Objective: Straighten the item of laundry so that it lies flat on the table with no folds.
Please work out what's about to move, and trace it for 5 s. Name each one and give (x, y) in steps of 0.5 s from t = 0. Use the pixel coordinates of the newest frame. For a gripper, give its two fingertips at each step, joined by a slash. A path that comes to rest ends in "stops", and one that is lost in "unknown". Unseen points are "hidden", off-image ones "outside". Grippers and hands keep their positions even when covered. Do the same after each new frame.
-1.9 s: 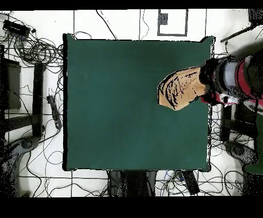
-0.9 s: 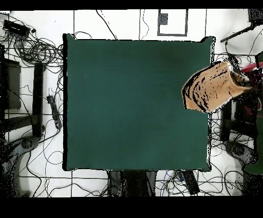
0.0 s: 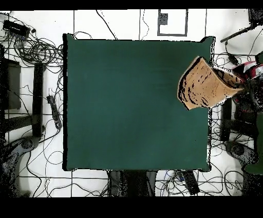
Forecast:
orange towel: (206, 84) (204, 83) (213, 83) (217, 80) (220, 78) (232, 76) (250, 92) (247, 86) (248, 87) (246, 82) (246, 84)
gripper: (242, 87)/(242, 87) (241, 83)/(241, 83) (251, 80)/(251, 80) (255, 70)/(255, 70) (253, 68)/(253, 68) outside outside outside outside outside outside

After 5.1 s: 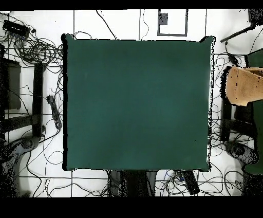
orange towel: (246, 86) (243, 81) (235, 75) (224, 70) (219, 65) (214, 65) (205, 61) (203, 65) (207, 66) (226, 92) (228, 106)
gripper: outside outside outside outside (257, 55)/(257, 55) (248, 52)/(248, 52) (243, 50)/(243, 50) (234, 46)/(234, 46) (249, 61)/(249, 61) outside outside

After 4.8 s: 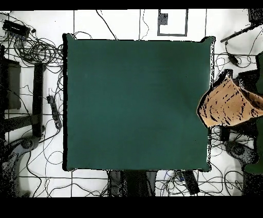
orange towel: (228, 104) (228, 108) (236, 113) (235, 115) (231, 109) (228, 107) (227, 107) (231, 112) (238, 119) (239, 122) (236, 118)
gripper: outside outside outside outside outside outside (262, 119)/(262, 119) outside outside outside outside

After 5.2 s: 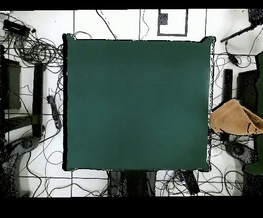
orange towel: (236, 118) (230, 117) (228, 117) (225, 116) (220, 114) (215, 111) (204, 105) (198, 104) (197, 101) stops
gripper: outside (259, 128)/(259, 128) (254, 128)/(254, 128) (248, 123)/(248, 123) (236, 114)/(236, 114) (224, 107)/(224, 107) (209, 98)/(209, 98) (193, 91)/(193, 91) (185, 92)/(185, 92) (184, 91)/(184, 91) (181, 99)/(181, 99)

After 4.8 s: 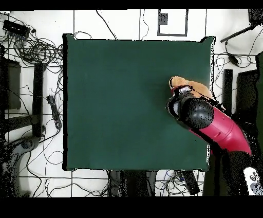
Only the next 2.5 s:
orange towel: (196, 100) (196, 101) (193, 103) (158, 109) (154, 106) (159, 105)
gripper: (182, 97)/(182, 97) (179, 100)/(179, 100) (165, 107)/(165, 107) (146, 118)/(146, 118) (167, 94)/(167, 94) (179, 84)/(179, 84)

